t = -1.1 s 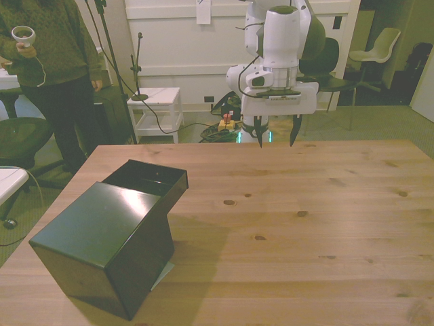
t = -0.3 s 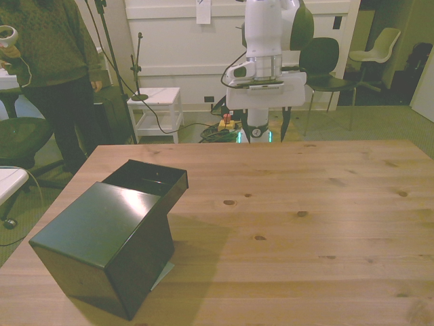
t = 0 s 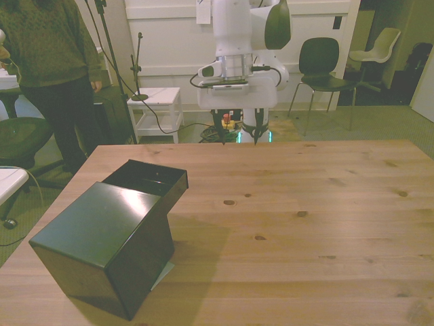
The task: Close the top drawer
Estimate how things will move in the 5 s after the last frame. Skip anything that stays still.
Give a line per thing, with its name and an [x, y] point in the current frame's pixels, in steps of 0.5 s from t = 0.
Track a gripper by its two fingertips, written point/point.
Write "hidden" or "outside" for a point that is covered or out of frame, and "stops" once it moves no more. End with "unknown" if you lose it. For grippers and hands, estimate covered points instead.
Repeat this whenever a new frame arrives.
black metal drawer: [140, 191] [140, 191] [140, 191] [140, 191] [140, 191] [140, 191] [140, 191] [139, 191] [129, 200] [120, 209] [109, 222]
gripper: [228, 142]/[257, 142] [192, 140]/[218, 143] [157, 143]/[178, 147] [132, 159]/[154, 165] [133, 165]/[155, 171] [138, 167]/[155, 171] [142, 168]/[152, 170] [141, 167]/[142, 167] [133, 170]/[133, 170] [123, 182]/[123, 182] [117, 192]/[117, 192]

